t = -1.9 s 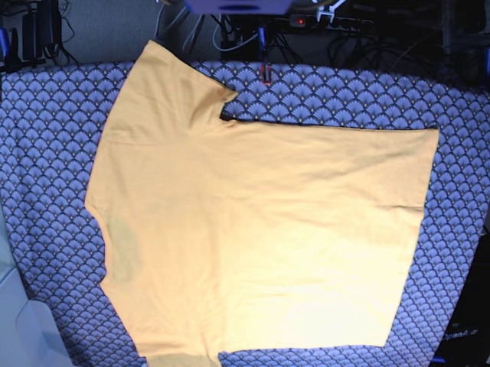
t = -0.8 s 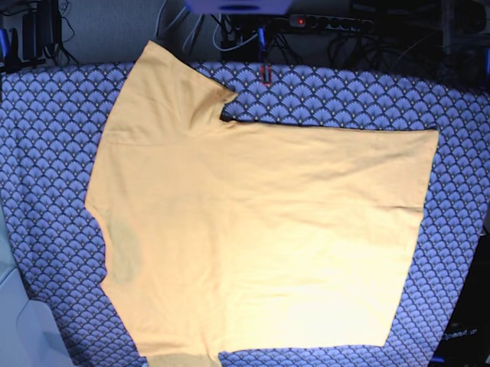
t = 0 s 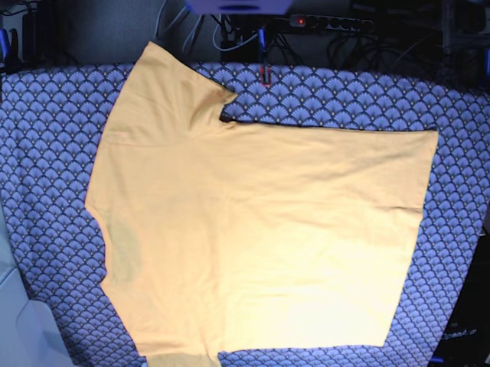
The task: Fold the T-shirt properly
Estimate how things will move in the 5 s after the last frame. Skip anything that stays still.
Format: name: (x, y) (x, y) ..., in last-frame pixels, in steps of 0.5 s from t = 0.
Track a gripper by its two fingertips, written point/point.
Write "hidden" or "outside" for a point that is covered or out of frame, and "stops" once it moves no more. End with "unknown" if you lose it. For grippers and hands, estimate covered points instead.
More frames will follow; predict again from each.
robot's left gripper: outside outside (426, 48)/(419, 47) (435, 79)/(428, 79) (453, 85)/(436, 86) (451, 82)/(434, 84) (451, 82)/(434, 84) (452, 83)/(434, 84) (461, 102)/(445, 106) (464, 115)/(452, 123) (434, 138)/(422, 147)
robot's right gripper: outside (102, 26)/(100, 26) (141, 47)/(140, 47) (144, 83)/(133, 89) (114, 87)/(102, 88) (127, 82)/(111, 84) (149, 84)/(134, 87) (148, 84)/(147, 85) (149, 89)/(148, 90) stops

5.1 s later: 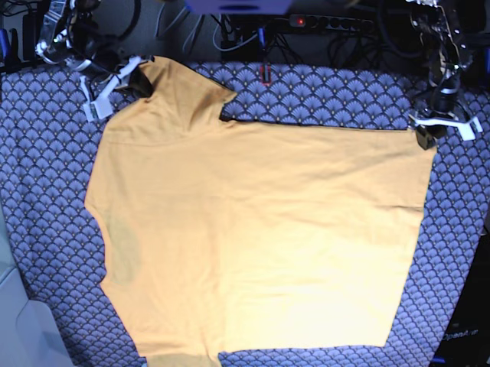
yellow T-shirt: (249, 224) (249, 224) (249, 224) (249, 224) (249, 222) (253, 203) (253, 194) (251, 196) (253, 230) (254, 238) (254, 244)
robot's left gripper: (433, 139)/(421, 148) (443, 128)/(432, 138) (426, 135)/(415, 144) (419, 138)/(418, 138) (417, 125)/(416, 126) (434, 106)/(433, 106) (434, 95)/(433, 95) (435, 118)/(434, 118) (439, 158)/(438, 158) (444, 177)/(443, 178) (427, 204)/(426, 204)
robot's right gripper: (147, 90)/(146, 90) (147, 90)/(146, 90) (146, 90)/(145, 90) (143, 90)/(142, 90) (135, 89)/(134, 89) (124, 72)/(123, 73) (128, 61)/(127, 62) (115, 98)/(114, 99) (96, 152)/(95, 152) (114, 181)/(113, 182) (112, 203)/(111, 204)

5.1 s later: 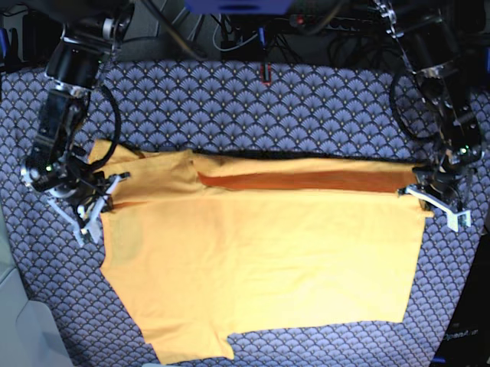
robot's left gripper: (422, 206)/(421, 207) (428, 218)/(427, 219) (421, 231)/(420, 231) (423, 230)/(418, 231) (455, 211)/(434, 216) (444, 182)/(423, 187) (449, 177)/(429, 182) (448, 174)/(428, 180) (450, 153)/(431, 160) (445, 174)/(427, 181) (433, 176)/(414, 183)
robot's right gripper: (111, 207)/(110, 208) (116, 223)/(114, 224) (124, 232)/(123, 233) (127, 228)/(122, 230) (112, 221)/(91, 228) (112, 184)/(92, 191) (104, 173)/(84, 178) (105, 174)/(88, 179) (100, 176)/(98, 177) stops

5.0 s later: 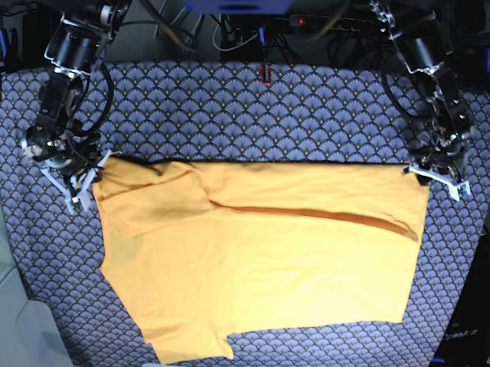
yellow T-shirt: (253, 246) (253, 246) (252, 239) (252, 223) (253, 207) (256, 193) (254, 187) stops
robot's left gripper: (433, 176)/(414, 183) (420, 180)/(419, 181) (423, 165)/(422, 166) (426, 150)/(425, 150) (432, 136)/(431, 136) (438, 120)/(437, 120) (431, 115)/(429, 115) (430, 112)/(429, 112) (438, 114)/(420, 111) (446, 111)/(426, 109) (478, 98)/(459, 100)
robot's right gripper: (101, 175)/(99, 175) (101, 175)/(99, 175) (96, 161)/(94, 161) (90, 143)/(88, 143) (90, 125)/(88, 126) (98, 101)/(96, 102) (89, 98)/(88, 98) (89, 98)/(87, 99) (91, 95)/(83, 98) (85, 93)/(64, 99) (52, 132)/(31, 136)

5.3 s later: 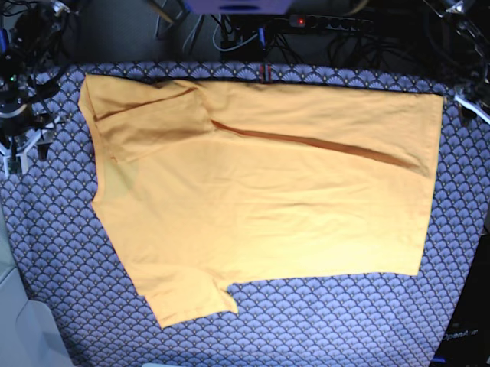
robot's left gripper: (484, 130)/(465, 132) (486, 212)/(465, 212) (452, 213)/(432, 214) (447, 225)/(427, 226) (444, 202)/(424, 202) (439, 207)/(418, 207) (439, 202)/(418, 202) (438, 203)/(417, 202) (438, 203)/(417, 202) (438, 202)/(417, 202) (437, 196)/(416, 195)
robot's right gripper: (42, 160)/(20, 163) (36, 199)/(15, 201) (105, 263)/(86, 267) (123, 267)/(105, 268) (133, 251)/(114, 252) (136, 244)/(118, 245) (134, 244)/(123, 244) (132, 241)/(131, 242) (128, 241)/(124, 242) (128, 253)/(108, 257) (123, 251)/(103, 254)

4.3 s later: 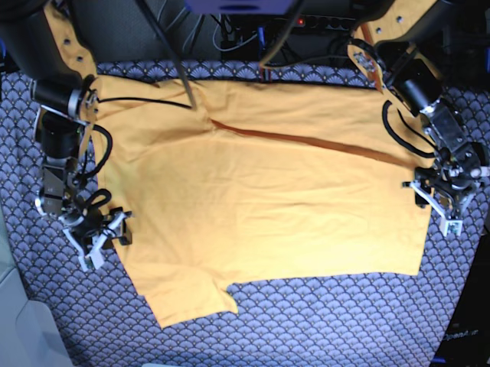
robot's left gripper: (438, 203)/(417, 202) (437, 197)/(417, 197) (437, 195)/(416, 194) (437, 190)/(416, 189) (436, 222)/(416, 222) (431, 239)/(411, 240) (432, 253)/(414, 258) (425, 247)/(407, 253) (428, 232)/(410, 238) (424, 231)/(406, 237) (412, 233)/(411, 233)
robot's right gripper: (130, 243)/(112, 246) (129, 249)/(110, 253) (125, 243)/(106, 245) (127, 239)/(114, 240) (121, 240)/(120, 240) (116, 248)/(115, 248) (120, 242)/(119, 242) (120, 238)/(119, 239) stops

